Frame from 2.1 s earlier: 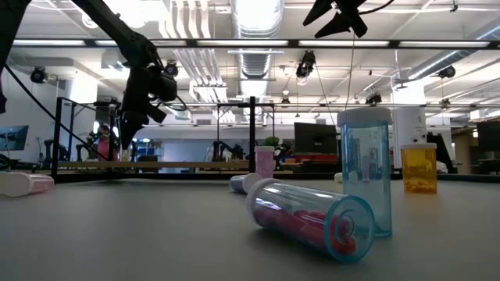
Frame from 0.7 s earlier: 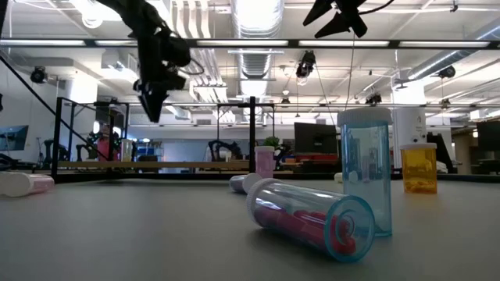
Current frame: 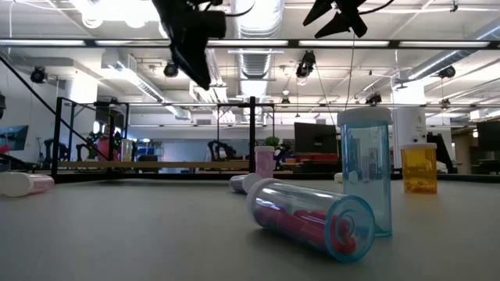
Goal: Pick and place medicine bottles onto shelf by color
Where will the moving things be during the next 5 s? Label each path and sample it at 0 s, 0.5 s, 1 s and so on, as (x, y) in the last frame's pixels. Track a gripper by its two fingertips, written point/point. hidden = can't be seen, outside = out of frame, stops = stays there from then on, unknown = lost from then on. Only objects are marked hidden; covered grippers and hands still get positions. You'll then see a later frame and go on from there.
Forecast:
pink pill bottle with white cap: (265, 166) (265, 166) (265, 166) (265, 166) (265, 166) (265, 166) (265, 158) (233, 137) (194, 136) (173, 144) (160, 149)
robot's left gripper: (207, 89)/(208, 84) (236, 93)/(239, 84) (260, 85)/(263, 71) (268, 122)/(271, 117) (276, 147)/(284, 145) (266, 161)/(274, 160) (270, 154)/(274, 153) (235, 125)/(241, 124) (191, 129)/(198, 128) (171, 142)/(179, 142) (157, 143)/(165, 144)

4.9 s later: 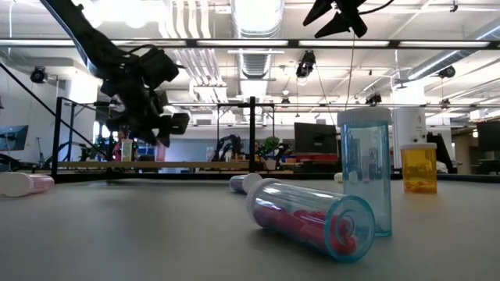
robot's left gripper: (159, 143)/(167, 143) (153, 144)/(161, 145) (151, 145)/(159, 145) (149, 146)/(160, 146) (152, 133)/(165, 133) (168, 88)/(180, 87) (197, 64)/(206, 60) (213, 58)/(224, 49) (123, 59)/(147, 45) outside outside

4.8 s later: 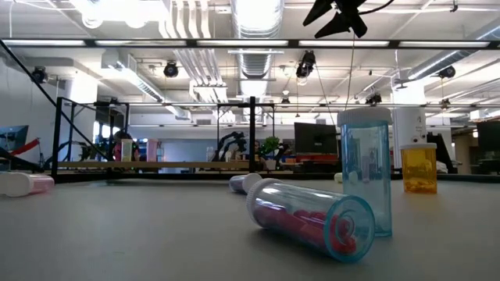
amber pill bottle with white cap: hidden hidden hidden hidden (111, 121) (165, 130) (181, 137) (180, 142) (176, 145) stops
robot's left gripper: outside outside outside outside (74, 115)/(98, 109) (168, 125)/(181, 119) (175, 132)/(183, 129) (177, 136)/(184, 134) (172, 138)/(179, 137) stops

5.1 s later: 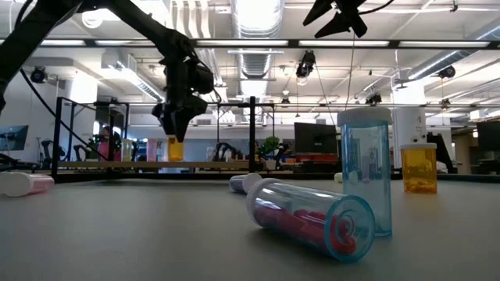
robot's left gripper: (172, 141)/(178, 140) (175, 142)/(182, 140) (174, 142)/(183, 140) (178, 130)/(187, 127) (195, 91)/(204, 86) (219, 62)/(226, 51) (222, 40)/(237, 24) (207, 9)/outside outside outside outside
robot's right gripper: (303, 26)/(314, 37) (303, 26)/(314, 37) (303, 26)/(314, 37) (303, 26)/(314, 37) (303, 26)/(314, 37) (303, 26)/(314, 37) (300, 19)/(310, 32) outside/(306, 11) outside outside/(358, 33) (374, 38)/(335, 87)

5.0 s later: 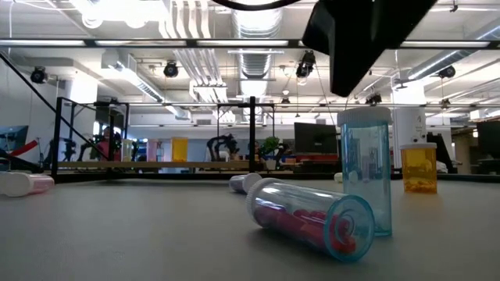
empty blue pill bottle: (366, 172) (366, 172) (365, 171) (350, 162) (294, 134) (237, 105) (217, 104) (216, 123) (215, 131) (207, 133) (202, 138)
robot's left gripper: outside outside outside outside outside outside (105, 7)/outside (125, 25)/(141, 11) (130, 29)/(144, 16) (132, 31)/(145, 21) (131, 32)/(143, 21)
robot's right gripper: (374, 38)/(335, 87) (373, 127)/(336, 146) (366, 114)/(336, 134) (356, 112)/(338, 124) (237, 67)/(240, 79) (205, 70)/(212, 77) (219, 95)/(225, 98) (209, 109)/(215, 110) (215, 120)/(221, 122) (200, 116)/(206, 118) (200, 126)/(206, 128)

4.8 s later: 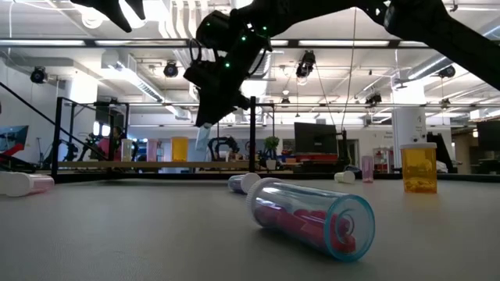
empty blue pill bottle: (203, 137) (201, 140) (200, 143) (199, 145) (199, 146) (198, 143) (197, 148) (195, 163) (196, 169) stops
robot's left gripper: (131, 32)/(143, 21) (131, 32)/(143, 21) (130, 32)/(142, 21) (130, 32)/(142, 21) (130, 32)/(142, 21) (130, 32)/(141, 21) (130, 32)/(141, 21) (131, 32)/(142, 20) (133, 31)/(145, 18) (137, 31)/(149, 19) (164, 43)/(170, 33)
robot's right gripper: (200, 125)/(206, 126) (196, 128)/(202, 130) (194, 129)/(200, 130) (197, 133)/(203, 135) (194, 132)/(200, 134) (199, 132)/(205, 133) (192, 127)/(199, 130) (190, 153)/(198, 155) (190, 153)/(198, 155) (192, 114)/(205, 122) (264, 109)/(268, 110)

